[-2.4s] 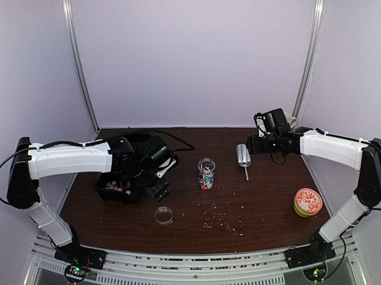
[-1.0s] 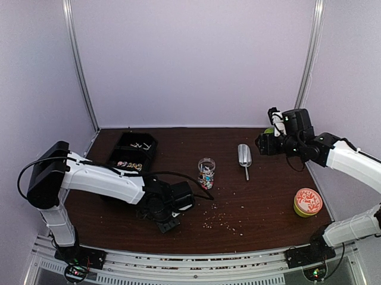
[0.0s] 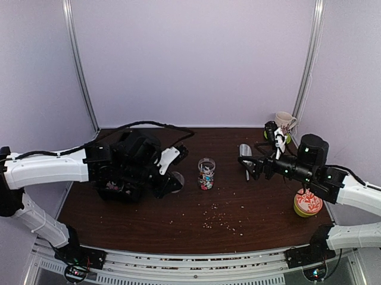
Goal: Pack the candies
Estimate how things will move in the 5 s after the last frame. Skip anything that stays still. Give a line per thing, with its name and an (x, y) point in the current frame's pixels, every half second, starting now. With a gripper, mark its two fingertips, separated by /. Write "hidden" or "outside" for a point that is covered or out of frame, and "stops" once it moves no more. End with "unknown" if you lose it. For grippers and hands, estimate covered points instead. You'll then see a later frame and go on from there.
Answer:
clear plastic lid: (175, 182) (188, 176) (201, 171) (201, 170) (201, 170) (202, 170) (203, 169) (206, 167) (215, 165) (223, 159) (230, 157)
robot's left gripper: (180, 187)/(181, 187) (197, 179)/(197, 179) (201, 174)/(201, 174) (203, 173)/(203, 173) (202, 173)/(202, 174) (202, 173)/(202, 174) (199, 170)/(199, 175) (173, 158)/(181, 170) (170, 172)/(184, 181) (176, 171)/(191, 182) (184, 173)/(198, 186)
robot's right gripper: (238, 160)/(253, 146) (211, 189)/(219, 157) (199, 193)/(208, 158) (199, 183)/(209, 153) (198, 185)/(207, 155) (198, 184)/(205, 160) (198, 184)/(204, 161) (203, 177)/(211, 155) (213, 177)/(221, 158) (218, 171)/(228, 153) (225, 168)/(235, 151)

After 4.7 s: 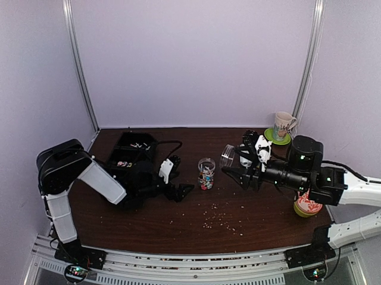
clear plastic lid: (227, 157) (233, 156) (240, 154) (242, 151) (235, 161) (226, 174) (221, 183) (217, 188) stops
clear jar of candies: (206, 174) (207, 174) (209, 175) (208, 178) (216, 196) stops
robot's left gripper: (179, 173)/(193, 186) (193, 170)/(205, 184) (205, 170)/(214, 182) (207, 175)/(213, 186) (215, 191)/(219, 207) (209, 194)/(215, 210) (211, 192)/(216, 208) stops
robot's right gripper: (223, 168)/(233, 151) (229, 166)/(240, 150) (236, 165)/(247, 151) (237, 160)/(250, 146) (232, 171)/(242, 156) (224, 184)/(232, 169) (219, 190)/(227, 175) (217, 192)/(224, 178) stops

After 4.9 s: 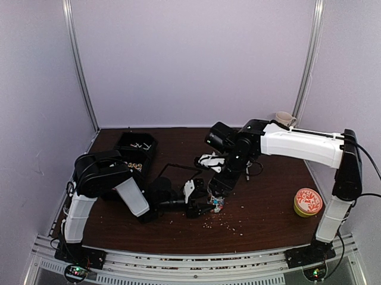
robot's left gripper: (211, 194)/(215, 206) (211, 194)/(215, 207) (212, 195)/(215, 207) (212, 194)/(215, 207) (212, 196)/(214, 208) (210, 192)/(213, 208) (214, 190)/(217, 207) (217, 191)/(220, 206) (218, 192)/(220, 206) (216, 191)/(220, 204) (213, 188)/(220, 200)
robot's right gripper: (215, 195)/(224, 179) (216, 195)/(225, 179) (215, 195)/(222, 182) (215, 195)/(222, 181) (216, 196)/(222, 181) (216, 195)/(222, 181) (216, 192)/(224, 178) (218, 191)/(226, 177) (218, 192)/(226, 178) (217, 191)/(225, 178) (214, 187)/(226, 175)

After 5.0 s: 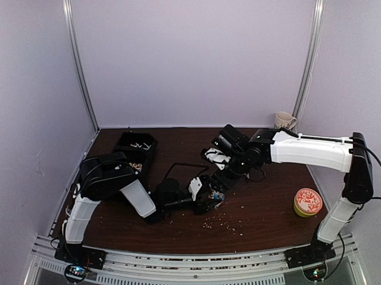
clear plastic lid: (218, 183) (219, 182) (220, 188) stops
clear jar of candies: (217, 192) (217, 192) (218, 197) (220, 199) (220, 199) (219, 199) stops
robot's left gripper: (213, 188)/(220, 200) (213, 188)/(220, 201) (216, 194)/(220, 207) (218, 196)/(221, 210) (218, 196)/(221, 210) (217, 195)/(221, 209) (216, 194)/(220, 207) stops
robot's right gripper: (214, 187)/(226, 175) (214, 191)/(229, 174) (218, 176)/(230, 166) (214, 184)/(224, 176) (214, 185)/(221, 179) (219, 186)/(223, 183) (224, 186)/(226, 184) (227, 190)/(231, 187) (214, 175)/(219, 172) (212, 182)/(217, 178) (218, 182)/(220, 181)

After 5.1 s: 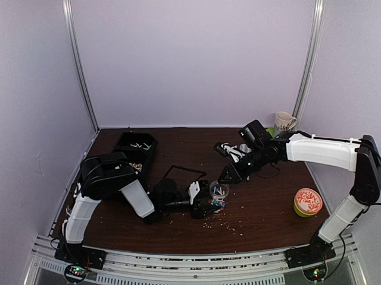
clear plastic lid: (219, 189) (218, 189) (217, 187) (216, 188) (217, 193) (217, 193) (217, 193) (217, 191) (215, 186) (214, 182) (213, 182)
clear jar of candies: (218, 197) (217, 197) (216, 196) (215, 196) (216, 201) (216, 201) (216, 201) (216, 200) (215, 195) (213, 191) (212, 191)
robot's left gripper: (215, 193)/(219, 206) (214, 192)/(219, 206) (212, 191)/(218, 204) (213, 193)/(217, 206) (215, 198)/(217, 212) (215, 198)/(217, 212) (215, 198)/(217, 212) (215, 197)/(217, 211) (211, 190)/(216, 203) (209, 186)/(215, 199) (208, 187)/(215, 200)
robot's right gripper: (219, 183)/(221, 181) (224, 183)/(224, 183) (227, 189)/(230, 187) (222, 191)/(227, 175) (217, 199)/(216, 180) (216, 202)/(214, 184) (216, 202)/(215, 184) (215, 200)/(214, 185) (211, 192)/(215, 178) (208, 188)/(216, 174) (212, 179)/(221, 166)

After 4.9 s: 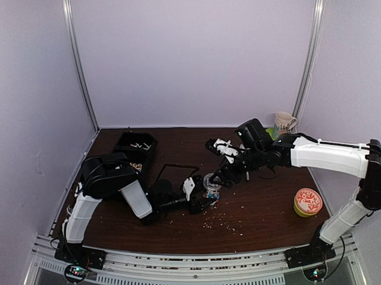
clear plastic lid: (213, 182) (214, 186) (214, 187) (213, 186) (213, 185) (210, 183) (212, 187) (213, 190) stops
clear jar of candies: (212, 190) (213, 194) (213, 195) (213, 195) (212, 194) (210, 191) (211, 196) (213, 199) stops
robot's left gripper: (208, 187)/(215, 199) (211, 191)/(215, 205) (211, 192)/(216, 205) (211, 191)/(215, 204) (209, 190)/(214, 203) (205, 185)/(212, 198) (209, 192)/(213, 206) (211, 196)/(214, 210) stops
robot's right gripper: (211, 181)/(220, 167) (207, 173)/(212, 167) (209, 181)/(212, 178) (212, 180)/(213, 179) (218, 181)/(219, 180) (228, 194)/(229, 193) (219, 189)/(222, 173) (215, 196)/(214, 178) (214, 198)/(212, 179) (212, 198)/(210, 179) (213, 201)/(211, 183)

